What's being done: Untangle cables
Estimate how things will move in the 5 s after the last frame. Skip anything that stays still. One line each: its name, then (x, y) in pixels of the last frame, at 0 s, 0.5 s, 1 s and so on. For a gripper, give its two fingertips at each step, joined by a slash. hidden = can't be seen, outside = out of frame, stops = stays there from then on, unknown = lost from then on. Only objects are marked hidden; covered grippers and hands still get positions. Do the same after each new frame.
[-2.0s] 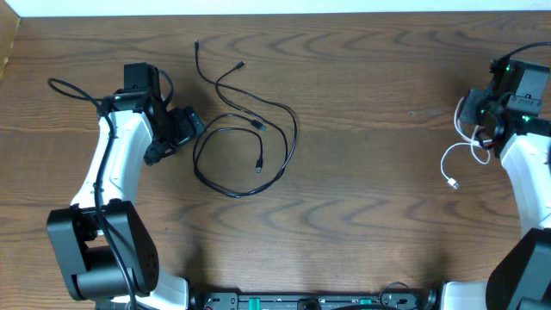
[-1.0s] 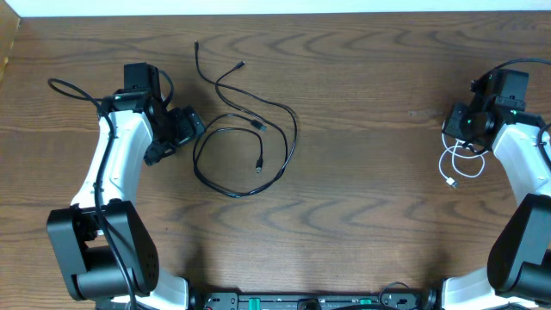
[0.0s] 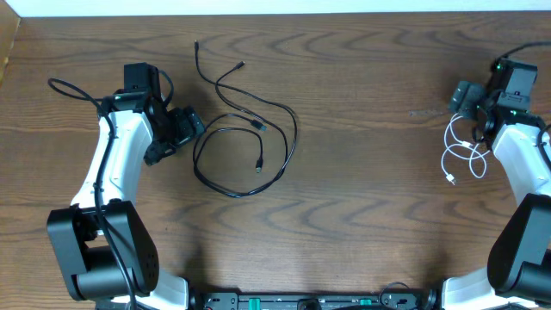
robot's right gripper: (458, 89)/(496, 101) (472, 123)/(472, 123) (472, 138)/(472, 138) (463, 112)/(469, 115) (457, 103)/(464, 106) (404, 99)/(412, 101) (354, 106)/(363, 107) (303, 125)/(322, 120) (279, 137)/(313, 124) stops

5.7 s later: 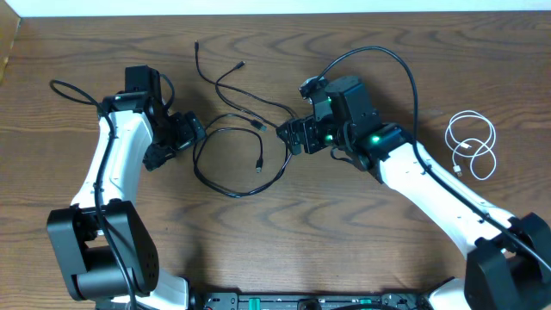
robot's left gripper: (166, 157)/(200, 137) (177, 151)/(191, 143) (186, 156)/(194, 151) (211, 181)/(225, 173) (223, 193)/(239, 183) (229, 197)/(242, 188) (236, 189)/(237, 188) (225, 162)/(227, 161) (215, 169)/(227, 162) (209, 184)/(229, 173) (209, 184)/(229, 173)
robot's right gripper: (277, 131)/(308, 119) (272, 137)/(292, 130) (269, 139)/(287, 133) (267, 139)/(289, 132) (267, 139)/(289, 132) (266, 139)/(290, 132) (268, 138)/(290, 132) (276, 132)/(300, 129) (282, 137)/(310, 134) (298, 129)/(307, 129) (283, 139)/(288, 138)

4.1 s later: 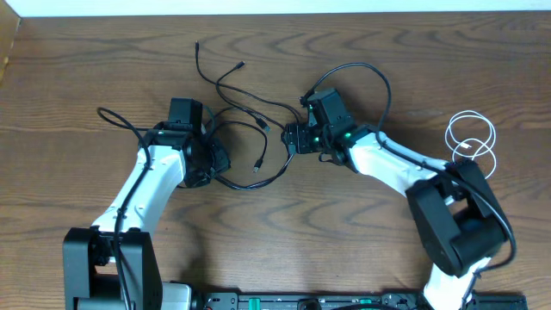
shorter black cable: (244, 134) (244, 134) (243, 134) (242, 131) (240, 129) (240, 130) (239, 131) (239, 132) (239, 131) (237, 131) (231, 133)
robot's left gripper: (215, 172)/(227, 165) (209, 184)/(229, 173) (209, 184)/(229, 173) (209, 182)/(229, 171) (205, 182)/(224, 172) (218, 179)/(232, 168) (223, 187)/(231, 180) (223, 184)/(231, 176) (225, 183)/(231, 177) (228, 180)/(229, 179) (207, 189)/(208, 188)
robot's right gripper: (282, 137)/(308, 135) (299, 129)/(307, 129) (284, 140)/(286, 139) (269, 115)/(269, 115) stops

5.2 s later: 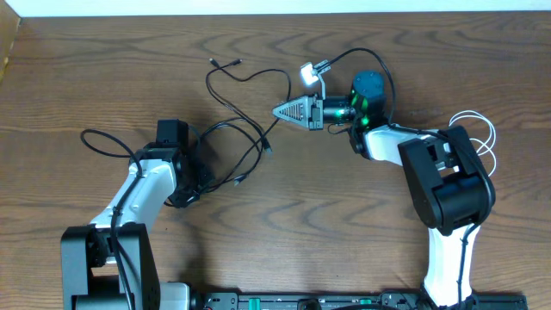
long black cable: (242, 127) (249, 126) (260, 123) (249, 128) (245, 129) (244, 129) (242, 128) stops
shorter black cable: (228, 134) (229, 136) (241, 133) (232, 141) (228, 143) stops
robot's left gripper: (200, 190)/(201, 189) (192, 190)/(193, 190) (208, 175)/(209, 174) (184, 188)/(185, 187) stops
robot's right gripper: (275, 111)/(275, 111) (294, 113)/(294, 113) (323, 119)/(323, 119) (324, 121)/(324, 121) (315, 126)/(319, 127) (287, 134)/(299, 138) (275, 138)/(281, 143) (275, 139)/(276, 140) (275, 139)/(276, 140) (264, 139)/(270, 148) (259, 142)/(264, 148)

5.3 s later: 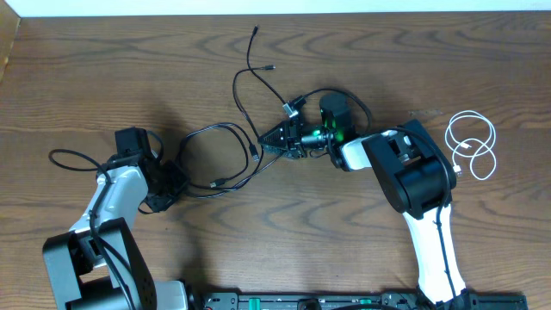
long black cable: (238, 127) (238, 127) (238, 126) (243, 124) (254, 120) (261, 117) (262, 114) (259, 114) (255, 115) (252, 113) (247, 114)
shorter black cable: (226, 143) (226, 143) (226, 142) (230, 138) (240, 131) (246, 126) (248, 123) (246, 122) (243, 122) (241, 120) (236, 121)
robot's left gripper: (182, 190)/(183, 189) (183, 190)/(184, 189) (184, 189)/(185, 187) (184, 188)/(185, 187) (197, 177)/(198, 176) (196, 164)/(196, 163) (193, 168)/(199, 162) (205, 166)/(214, 158) (217, 181)/(224, 172) (220, 183)/(226, 170) (225, 174)/(232, 162)
robot's right gripper: (260, 141)/(264, 148) (260, 140)/(264, 146) (262, 140)/(263, 141) (264, 140)/(264, 140) (282, 133)/(282, 133) (302, 115)/(302, 115) (301, 103)/(301, 103) (258, 114)/(258, 114) (257, 108)/(257, 108) (250, 109)/(250, 109) (239, 109)/(239, 109)

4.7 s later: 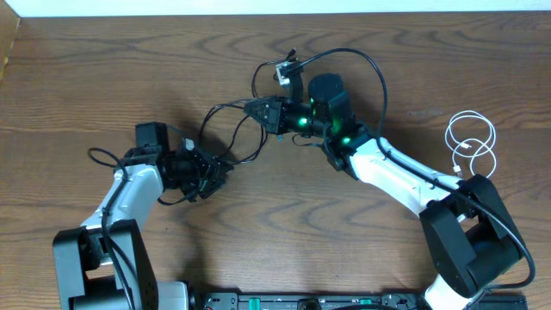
long black cable: (250, 114) (245, 115) (244, 115) (244, 115) (256, 110) (277, 109) (302, 94) (359, 82) (384, 90) (401, 103) (418, 116)
shorter black cable: (238, 120) (234, 121) (233, 121) (233, 123) (232, 129) (219, 142) (206, 154) (214, 158) (217, 159) (219, 161) (222, 162)
robot's left gripper: (225, 179)/(232, 167) (223, 174)/(230, 162) (219, 167)/(226, 156) (221, 160)/(222, 159) (201, 168)/(202, 167) (163, 182)/(163, 181) (157, 200)/(157, 199) (157, 200)/(157, 199) (157, 200)/(157, 199) (157, 200)/(157, 199) (153, 204)/(153, 203)
robot's right gripper: (244, 107)/(244, 107) (236, 109)/(236, 109) (235, 108)/(235, 108) (234, 111)/(234, 111) (276, 98)/(276, 98) (314, 91)/(314, 91) (363, 43)/(363, 43) (448, 19)/(448, 19) (532, 29)/(532, 29) (544, 23)/(544, 23) outside

